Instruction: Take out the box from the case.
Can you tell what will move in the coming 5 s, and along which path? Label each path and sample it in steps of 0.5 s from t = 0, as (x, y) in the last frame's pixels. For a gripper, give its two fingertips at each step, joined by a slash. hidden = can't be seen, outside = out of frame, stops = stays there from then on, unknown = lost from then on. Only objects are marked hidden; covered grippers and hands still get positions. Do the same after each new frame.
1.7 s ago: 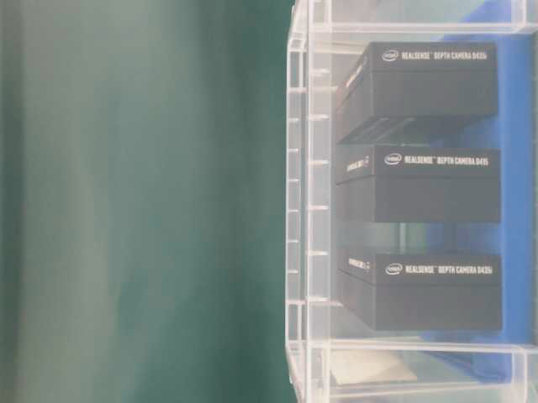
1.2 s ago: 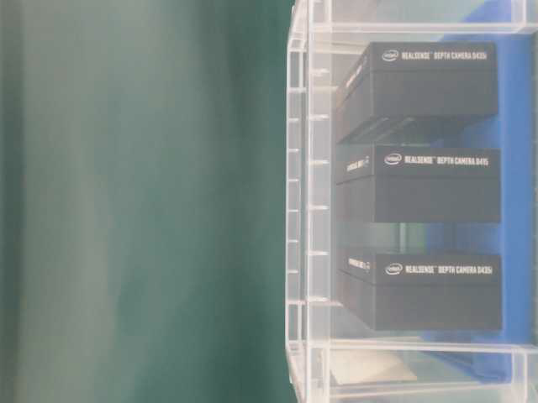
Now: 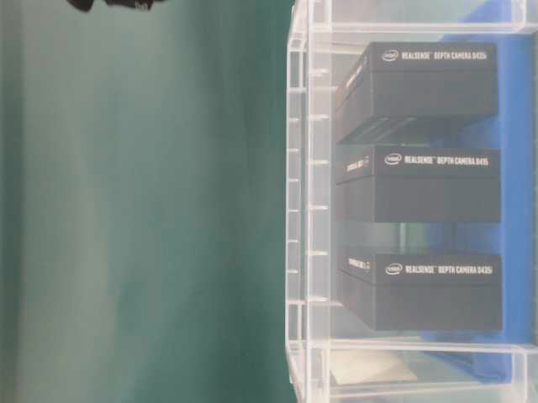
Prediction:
robot's right gripper: outside (238, 74)/outside (244, 159)/(257, 68) (246, 232)/(262, 141) (255, 238)/(269, 146) (255, 238)/(269, 146) (257, 239)/(271, 147) (275, 241)/(286, 149) (303, 244)/(310, 151) (332, 237)/(338, 147) (351, 239)/(356, 149)

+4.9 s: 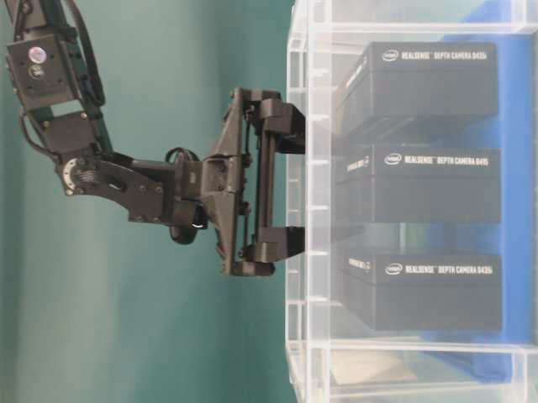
black RealSense D415 box: (419, 185) (419, 185) (419, 185) (416, 182) (405, 177) (320, 189) (254, 182) (202, 176) (197, 175) stops
robot's right gripper: (348, 239)/(354, 149) (374, 245)/(379, 155) (383, 232)/(386, 159) (383, 227)/(386, 163) (367, 218)/(366, 154) (287, 227)/(288, 162) (208, 220)/(210, 154) (168, 216)/(170, 148) stops

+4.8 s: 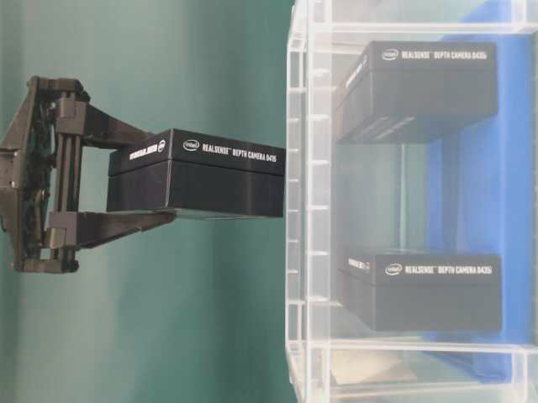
black RealSense D415 box: (198, 175) (198, 175) (193, 179) (182, 168) (170, 145) (163, 123) (199, 106) (334, 118) (430, 132) (462, 135) (493, 138)
robot's right gripper: (164, 214)/(167, 147) (164, 214)/(167, 147) (158, 222)/(160, 149) (137, 233)/(139, 142) (104, 228)/(109, 109) (84, 216)/(90, 80) (97, 213)/(101, 78) (233, 223)/(231, 88) (480, 225)/(479, 84) outside outside

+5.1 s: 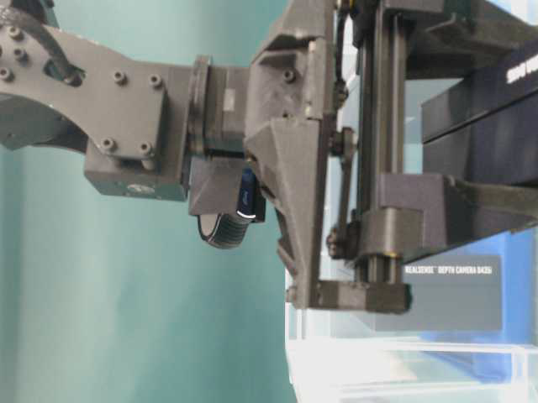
black RealSense D415 box: (500, 139) (505, 144) (510, 150) (514, 155) stops
robot's right gripper: outside outside (521, 249)/(535, 64) (304, 241)/(322, 60) (227, 259)/(252, 83) (229, 129)/outside outside outside outside outside outside

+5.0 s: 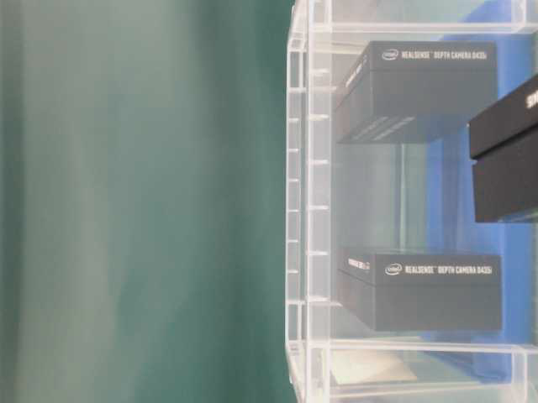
robot's left gripper: outside outside outside outside/(169, 388) (183, 361)/(167, 270) (195, 319)/(179, 227) (199, 318)/(185, 226) (200, 318)/(186, 226) (199, 318)/(185, 226) (228, 318)/(218, 226) (297, 324)/(291, 233)

